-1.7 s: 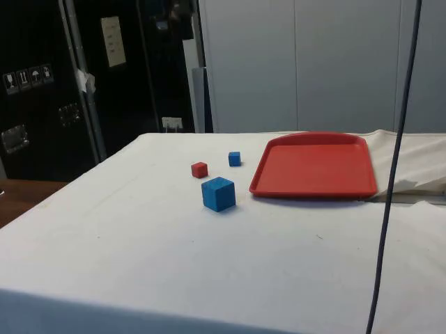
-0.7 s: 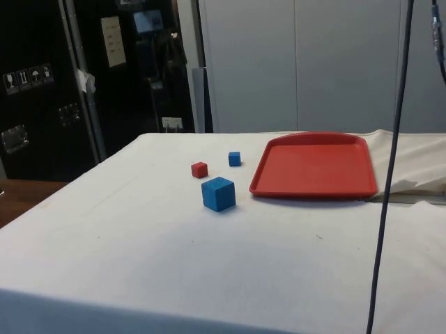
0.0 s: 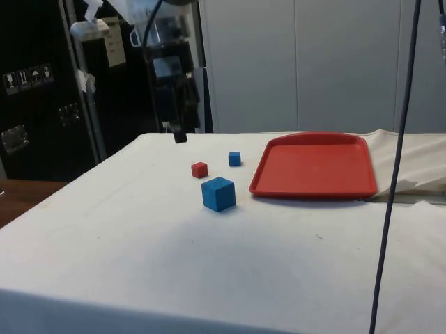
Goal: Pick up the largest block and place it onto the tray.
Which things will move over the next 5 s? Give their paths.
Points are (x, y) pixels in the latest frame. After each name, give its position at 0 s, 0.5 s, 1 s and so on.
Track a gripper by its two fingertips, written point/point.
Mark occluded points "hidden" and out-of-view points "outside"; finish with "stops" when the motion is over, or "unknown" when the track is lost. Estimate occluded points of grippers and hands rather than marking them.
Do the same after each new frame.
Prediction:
large blue cube: (219, 194) (219, 194) (219, 194) (219, 194) (219, 194) (219, 194) (219, 194) (220, 191) (224, 182) (228, 174) (232, 157)
black robot gripper: (181, 141)/(195, 127) (186, 156)/(202, 140) (191, 171)/(210, 153) (197, 183)/(217, 163) (201, 188)/(223, 167) (203, 192)/(226, 171) (205, 197)/(226, 178) (208, 196)/(226, 180) (212, 188)/(227, 171) (216, 179)/(229, 162) (221, 160)/(234, 146)

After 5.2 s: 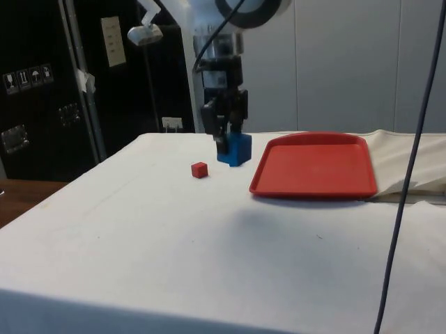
large blue cube: (234, 150) (243, 130) (254, 127) (268, 126) (284, 132) (300, 138) (308, 147) (310, 152) (310, 156) stops
black robot gripper: (222, 152)/(236, 140) (233, 133)/(245, 121) (244, 129)/(255, 118) (259, 128)/(269, 118) (276, 134)/(284, 123) (292, 142)/(299, 130) (301, 150)/(307, 138) (303, 154)/(310, 143) (303, 154)/(311, 142) (293, 148)/(301, 136) (277, 139)/(285, 127)

